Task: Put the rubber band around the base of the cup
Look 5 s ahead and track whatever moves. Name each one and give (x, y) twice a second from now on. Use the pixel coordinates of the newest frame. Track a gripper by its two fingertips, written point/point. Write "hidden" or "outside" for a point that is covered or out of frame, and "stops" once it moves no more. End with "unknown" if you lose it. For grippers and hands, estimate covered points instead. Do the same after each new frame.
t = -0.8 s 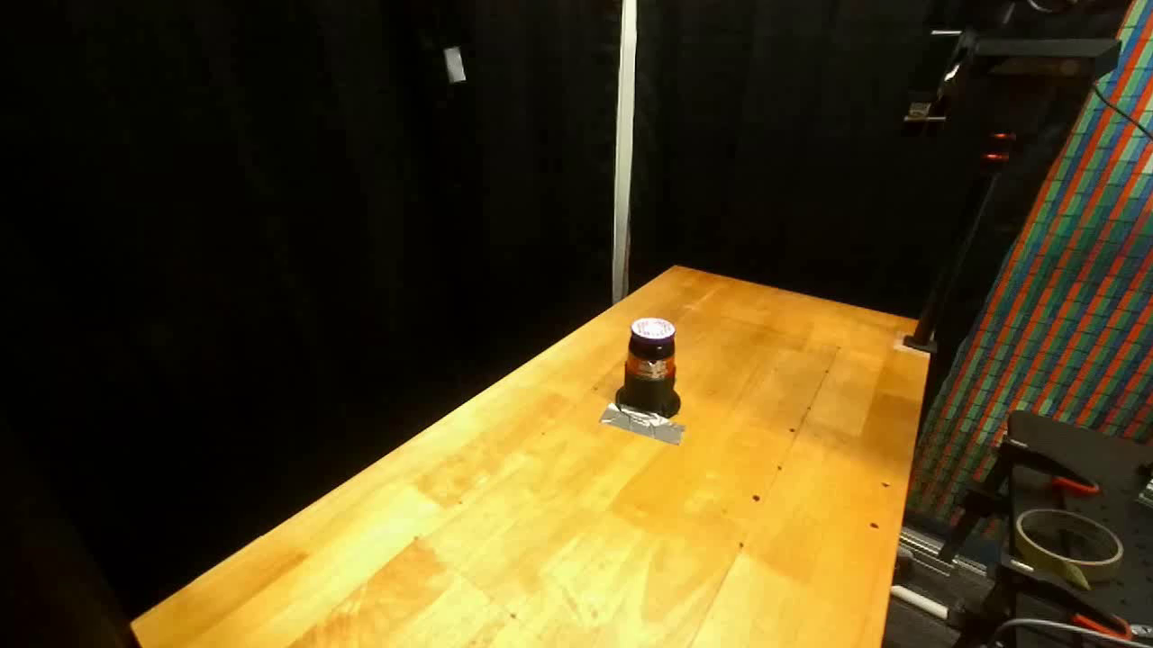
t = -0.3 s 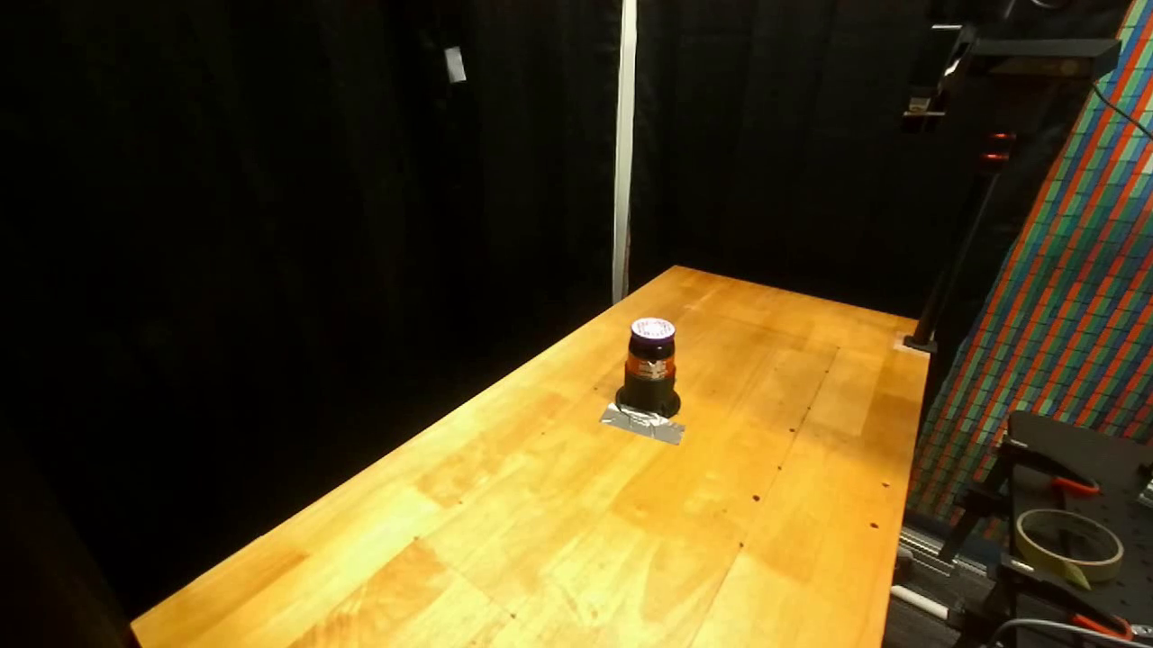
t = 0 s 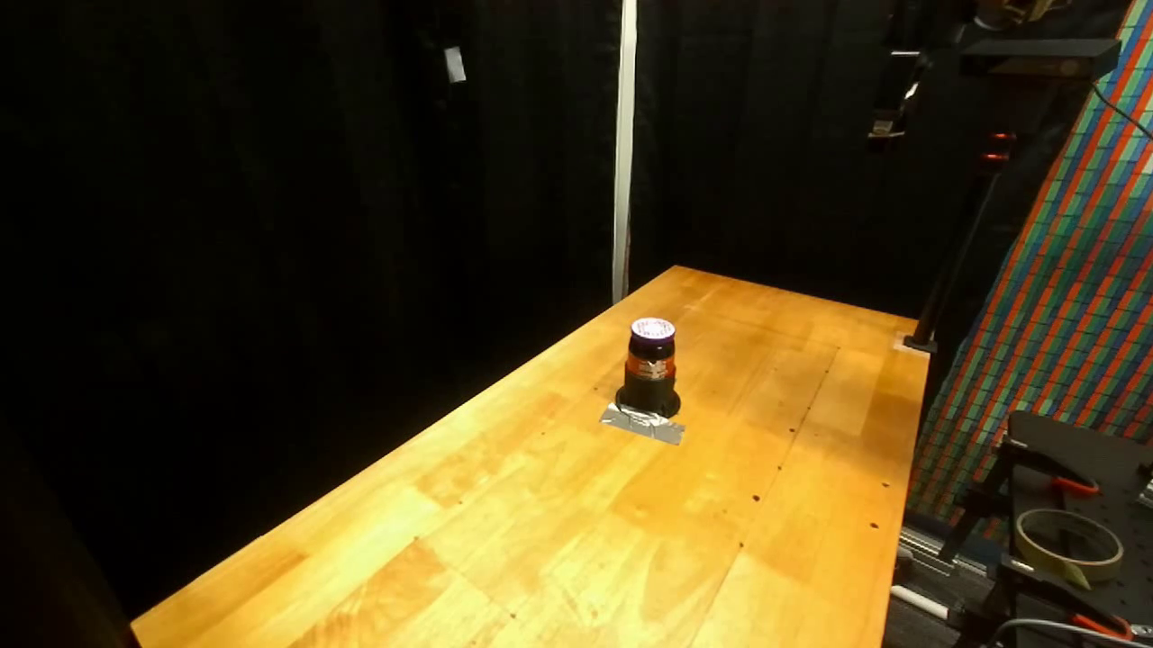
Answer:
thin rubber band: (886, 135) (756, 197) (674, 258) (634, 292) (624, 317) (632, 324) (642, 328) (650, 331) (650, 332) (650, 333) (654, 343)
gripper: (888, 148)/(876, 154) (764, 206)/(751, 215) (680, 263)/(664, 276) (646, 295)/(627, 308) (633, 318)/(614, 332) (645, 335)/(628, 352) (658, 327)/(644, 351) (666, 326)/(655, 354) (659, 319)/(648, 348) (659, 317)/(647, 346) (669, 335)/(659, 365)

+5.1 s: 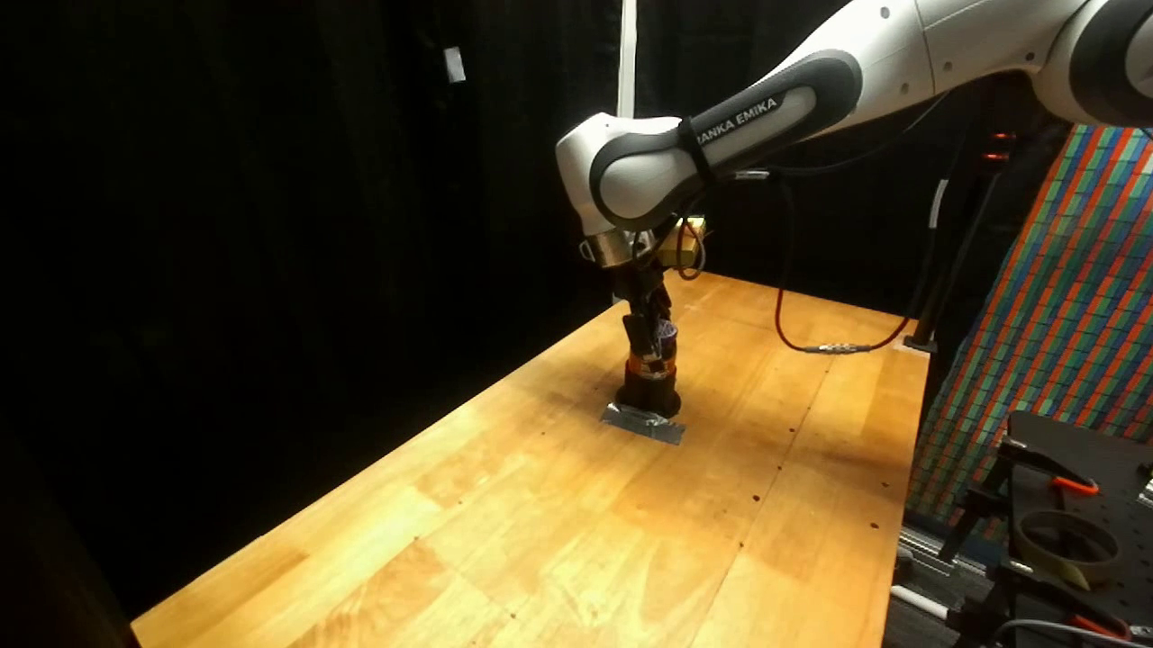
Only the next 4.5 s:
thin rubber band: (656, 349) (657, 340) (670, 338) (682, 337) (692, 338) (699, 338) (662, 338) (653, 340) stops
gripper: (670, 338)/(660, 367) (669, 327)/(654, 357) (710, 326)/(697, 356) (717, 334)/(712, 351) (743, 350)/(743, 353) (756, 346)/(757, 350) (748, 347)/(749, 352) (738, 333)/(739, 340) (739, 283)/(741, 314) (781, 237)/(779, 276)

